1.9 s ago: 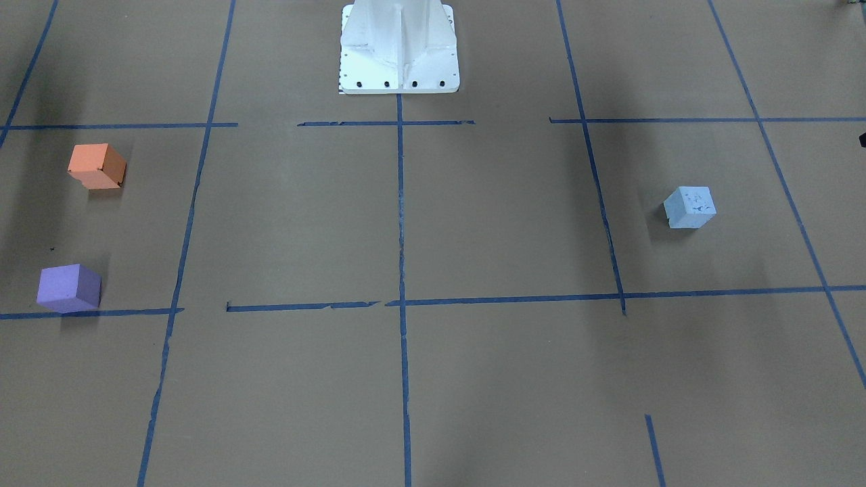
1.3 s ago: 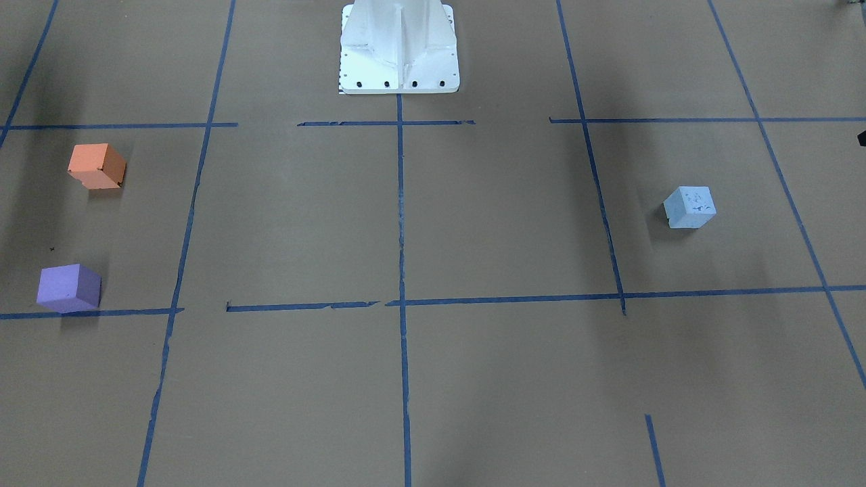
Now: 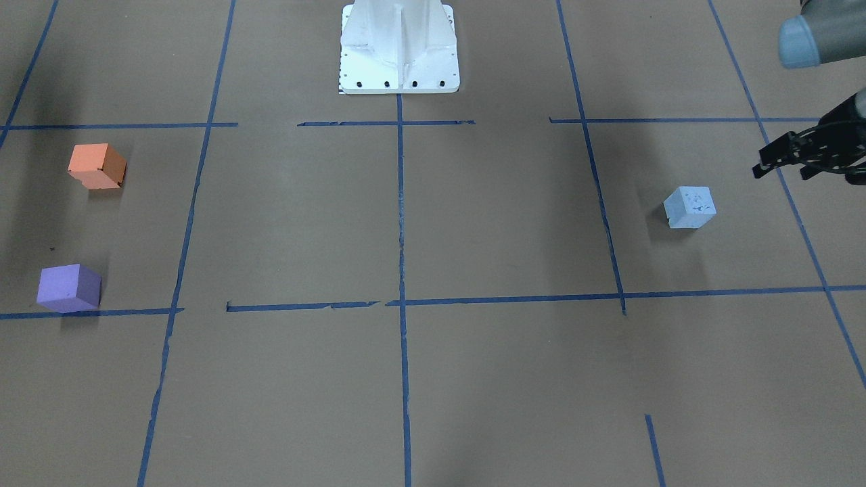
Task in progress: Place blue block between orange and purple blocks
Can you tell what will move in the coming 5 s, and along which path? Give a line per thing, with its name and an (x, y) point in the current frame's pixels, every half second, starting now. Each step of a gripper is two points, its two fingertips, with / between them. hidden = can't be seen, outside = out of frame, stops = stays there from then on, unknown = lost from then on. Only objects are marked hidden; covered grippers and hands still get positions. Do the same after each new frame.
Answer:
light blue block: (689, 207) (689, 207) (687, 207) (684, 208) (628, 210) (532, 213) hidden hidden hidden (401, 219) (401, 219)
robot's left gripper: (807, 174)/(762, 173) (723, 200)/(681, 199) (717, 207)/(674, 208) (708, 209)/(666, 209) (677, 218)/(651, 218) (554, 221)/(526, 217) (446, 215)/(417, 213) (421, 224)/(394, 222) (418, 224)/(387, 222) (421, 224)/(375, 220) (427, 229)/(377, 225)

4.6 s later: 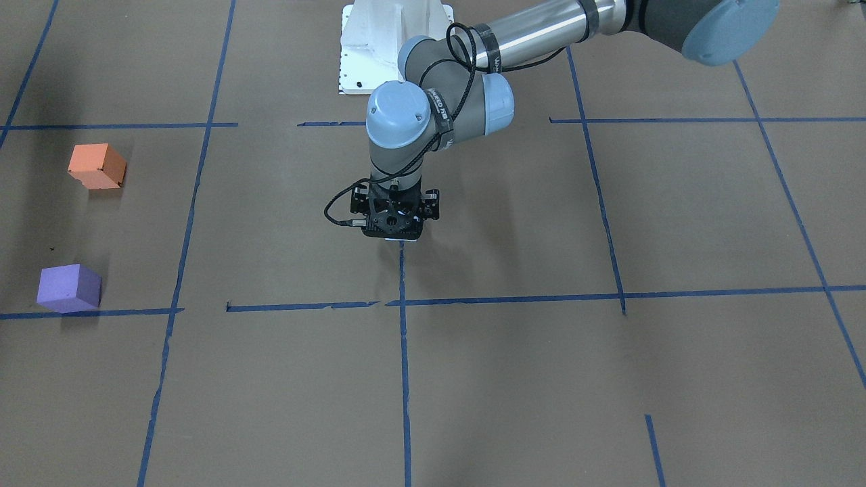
light blue block: (401, 219) (401, 219) (401, 219) (401, 219) (401, 219) (401, 219) (400, 220) (384, 221) (286, 212) (181, 210) (120, 208)
robot's left gripper: (419, 224)/(373, 220) (436, 229)/(385, 225) (541, 229)/(490, 218) (650, 219)/(599, 204) (692, 208)/(640, 193) (692, 206)/(640, 190) stops
robot's right gripper: outside outside (141, 182)/(85, 189) (321, 182)/(268, 183) (402, 202)/(352, 198) (428, 222)/(381, 219) (425, 226)/(380, 222) (409, 231)/(379, 228) (314, 218)/(283, 216) (189, 218)/(157, 216) (139, 216)/(106, 215)

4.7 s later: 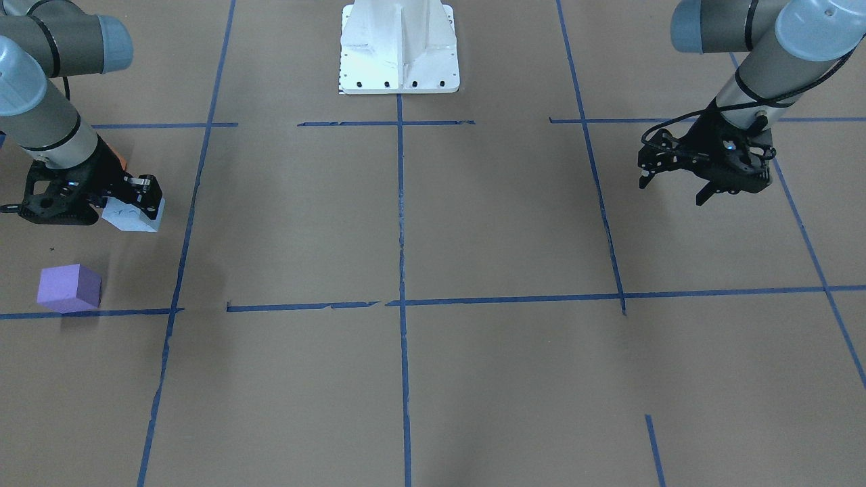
light blue block: (134, 210) (109, 207) (91, 209) (88, 221) stops
robot's left gripper: (695, 201)/(643, 186) (695, 201)/(643, 186) (693, 201)/(641, 186) (690, 200)/(638, 186) (690, 199)/(638, 185) (691, 198)/(638, 185) (691, 198)/(639, 185) (691, 198)/(640, 185) (709, 195)/(658, 184) (812, 196)/(755, 183) outside/(862, 177)
robot's right gripper: (159, 217)/(126, 215) (128, 215)/(95, 213) (110, 216)/(77, 214) (110, 228)/(79, 225) (110, 230)/(79, 226) (108, 231)/(77, 228) (107, 233)/(72, 230) (97, 234)/(45, 229) (32, 224)/outside outside outside

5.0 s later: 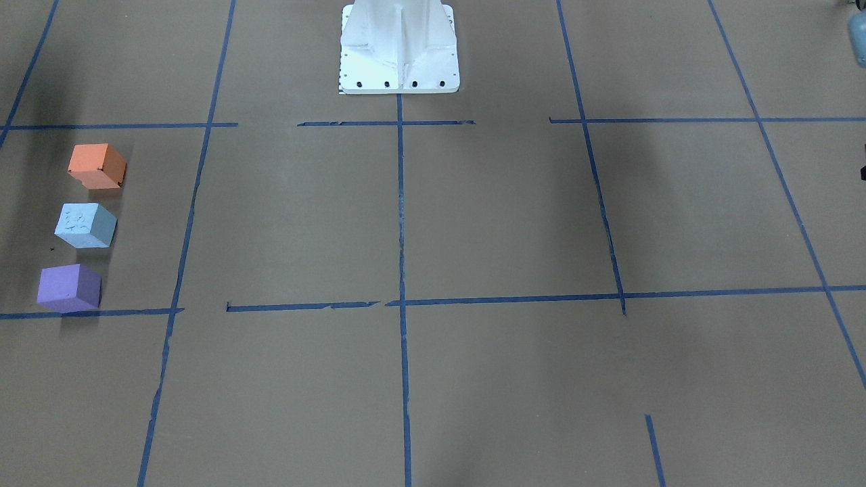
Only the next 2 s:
robot's left gripper: outside/(862, 177) outside outside outside outside

